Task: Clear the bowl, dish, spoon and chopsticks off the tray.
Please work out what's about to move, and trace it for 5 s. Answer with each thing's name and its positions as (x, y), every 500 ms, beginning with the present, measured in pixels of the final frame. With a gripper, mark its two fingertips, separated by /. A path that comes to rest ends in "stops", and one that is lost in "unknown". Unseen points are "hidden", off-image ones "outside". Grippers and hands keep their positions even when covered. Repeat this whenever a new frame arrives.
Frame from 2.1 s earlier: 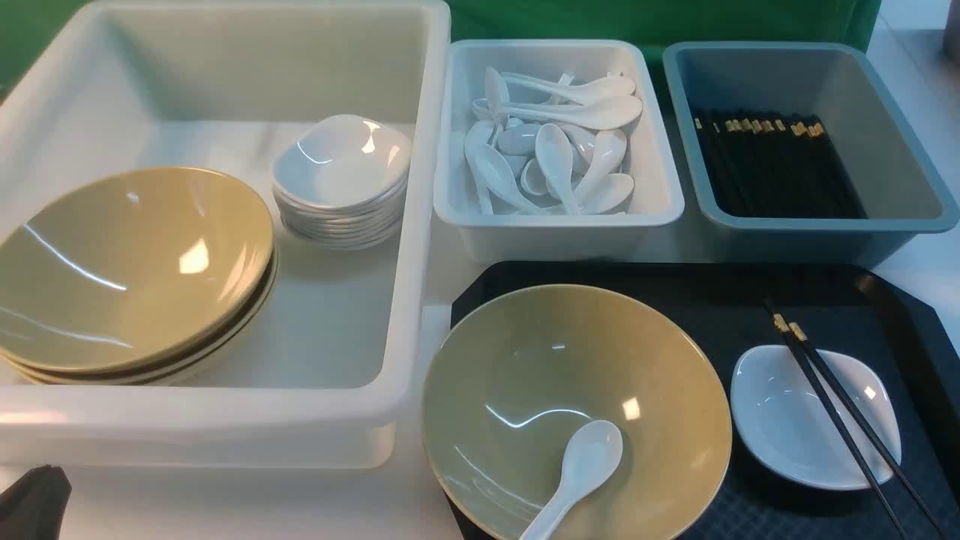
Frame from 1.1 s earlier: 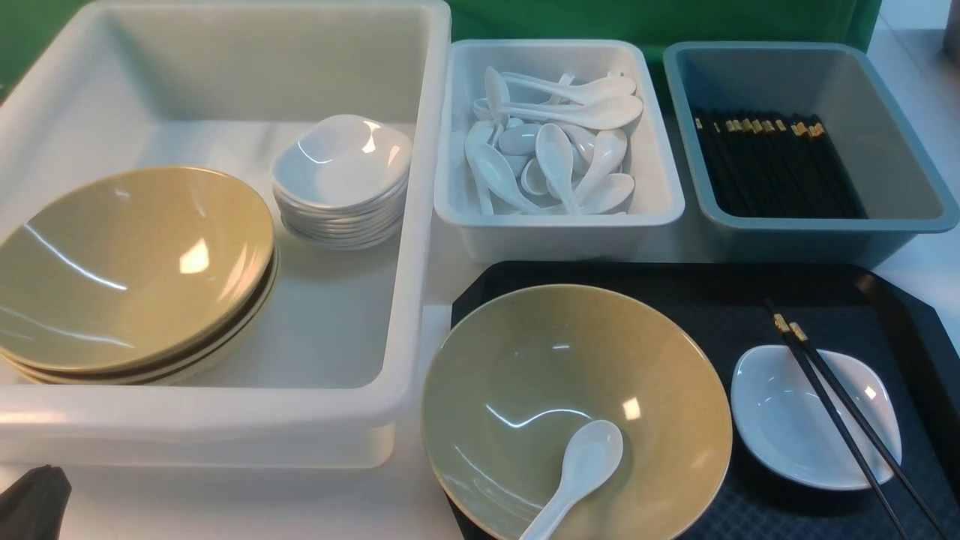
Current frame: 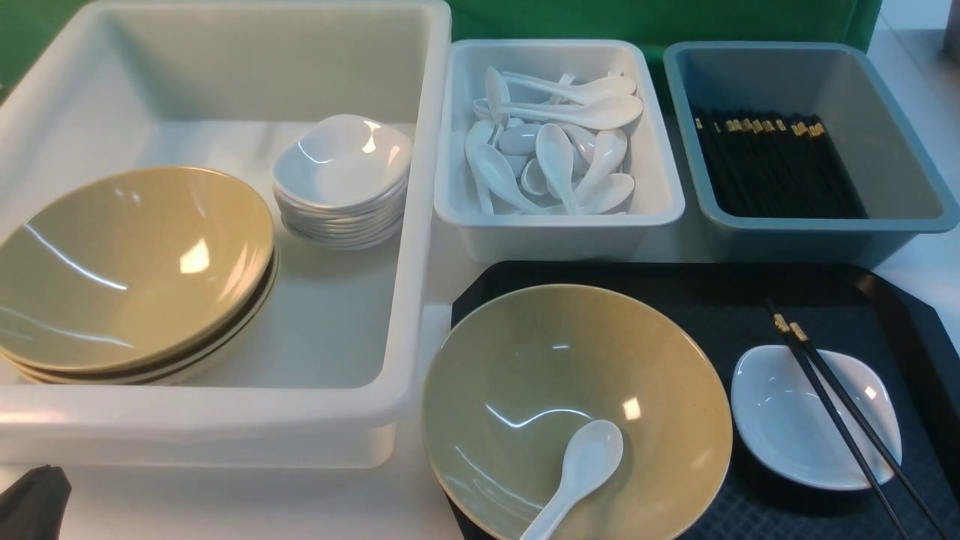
black chopsticks: (850, 422) (850, 422) (850, 422) (850, 422) (850, 422) (850, 422) (850, 422) (850, 422) (849, 423) (852, 357) (861, 172)
robot's left gripper: (56, 488)/(56, 488) (56, 488)/(56, 488) (36, 485)/(36, 485) (62, 432)/(62, 432) (54, 395)/(54, 395) (54, 343)/(54, 343) (312, 374)/(312, 374) (492, 434)/(492, 434) (514, 408)/(514, 408) (509, 389)/(509, 389) (503, 269)/(503, 269)
robot's right gripper: outside outside outside outside outside outside (925, 418)/(939, 411) (820, 411)/(872, 393) (820, 425)/(864, 410) (843, 428)/(859, 422) (860, 110)/(879, 106)

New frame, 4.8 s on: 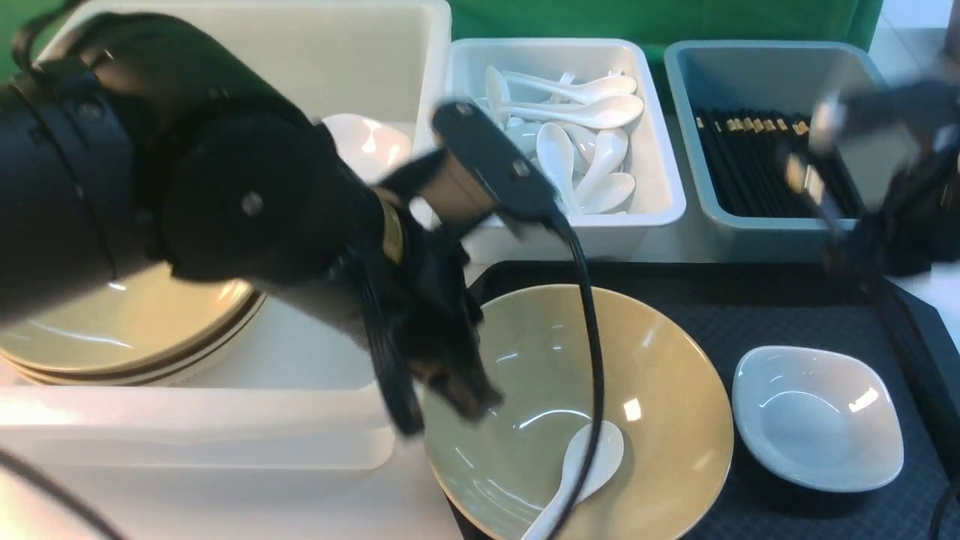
black chopsticks: (857, 258) (869, 42) (783, 135) (789, 164) (789, 164) hidden hidden hidden hidden (789, 164) (789, 164)
white soup spoon: (578, 478) (578, 478) (578, 478) (578, 478) (578, 478) (578, 478) hidden hidden hidden (624, 39) (591, 156)
robot's left gripper: (460, 346)/(460, 346) (602, 69)/(602, 69) (526, 132)/(526, 132) (310, 383)/(310, 383) (240, 429)/(240, 429) (248, 411)/(248, 411) (249, 418)/(249, 418) (241, 411)/(241, 411) (253, 412)/(253, 412) (387, 432)/(387, 432) (439, 376)/(439, 376)
robot's right gripper: (851, 281)/(869, 276) outside (770, 81)/(811, 86) (697, 121)/(744, 101) (638, 450)/(639, 383) (596, 483)/(589, 416) (583, 527)/(546, 465) (582, 533)/(545, 487) (553, 394)/(545, 375) (558, 1)/outside (542, 63)/(592, 46)

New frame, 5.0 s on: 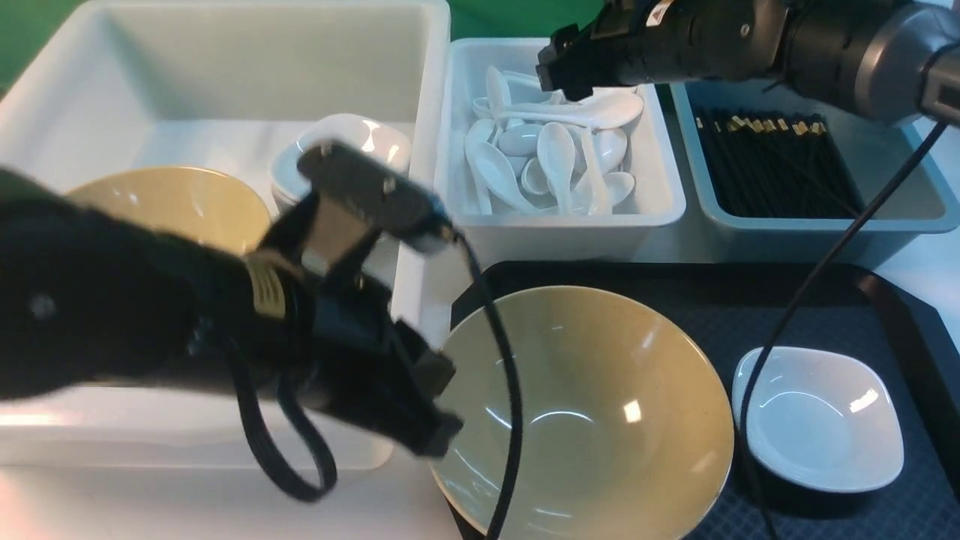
large tan bowl: (581, 418) (578, 418) (580, 418) (590, 413) (526, 241) (194, 145) (109, 220) (126, 256) stops
robot's left gripper: (439, 376)/(439, 376) (430, 213)/(435, 216) (509, 272)/(540, 310) (525, 314)/(537, 328) (470, 160)/(473, 161) outside outside outside (239, 138)/(300, 141) (660, 306)/(713, 339) (739, 377)/(786, 410)
robot's right gripper: (542, 63)/(592, 46) (649, 67)/(663, 56) (818, 285)/(821, 281) (892, 312)/(895, 307) (842, 246)/(846, 242) (632, 263)/(635, 257) (615, 274)/(618, 268) (620, 274)/(622, 267) (718, 249)/(721, 242) outside outside

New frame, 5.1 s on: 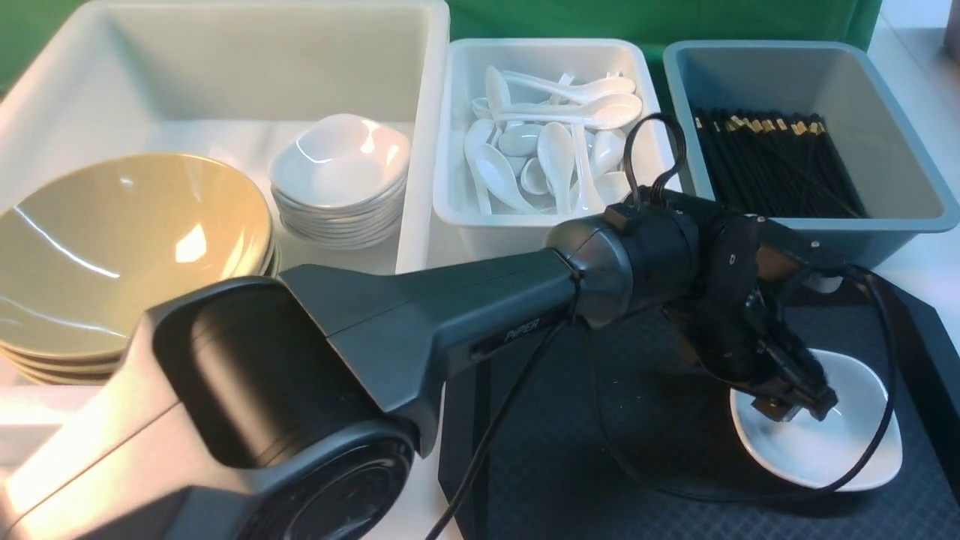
small white dish: (816, 418) (748, 257) (623, 205) (484, 180) (344, 155) (328, 151) (342, 154) stops
robot's left gripper: (748, 380)/(791, 409) (737, 265)/(739, 266) (267, 9)/(269, 9) (264, 66)/(265, 66) (262, 136)/(308, 143) (251, 77)/(303, 86) (226, 43)/(226, 43) (118, 218)/(119, 218) (18, 374)/(18, 374) outside outside
robot's right gripper: outside outside (788, 304)/(792, 298) (674, 366)/(678, 360) (703, 335)/(708, 328) (714, 342)/(720, 334) (718, 344)/(725, 334) (700, 259)/(708, 247) (856, 247)/(867, 229) outside outside

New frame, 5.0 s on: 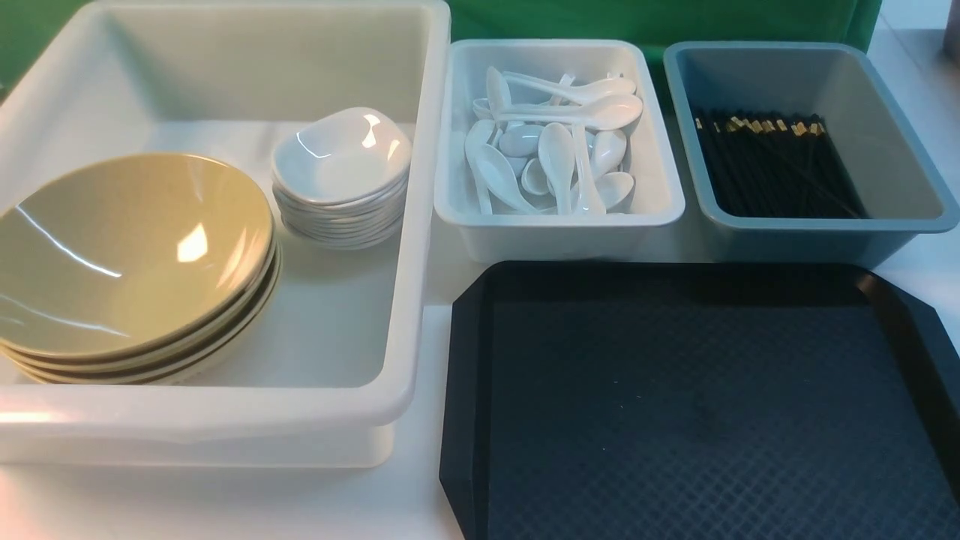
robot's left gripper: outside outside outside outside outside outside outside outside outside outside (33, 458)/(33, 458)

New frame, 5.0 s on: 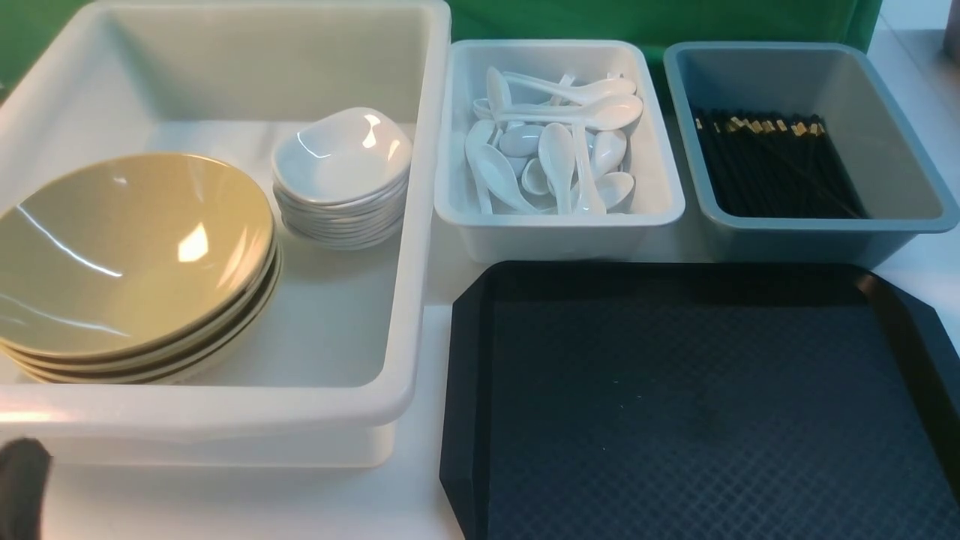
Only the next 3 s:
robot's left gripper: (33, 458)/(33, 458) (68, 489)/(68, 489) stops

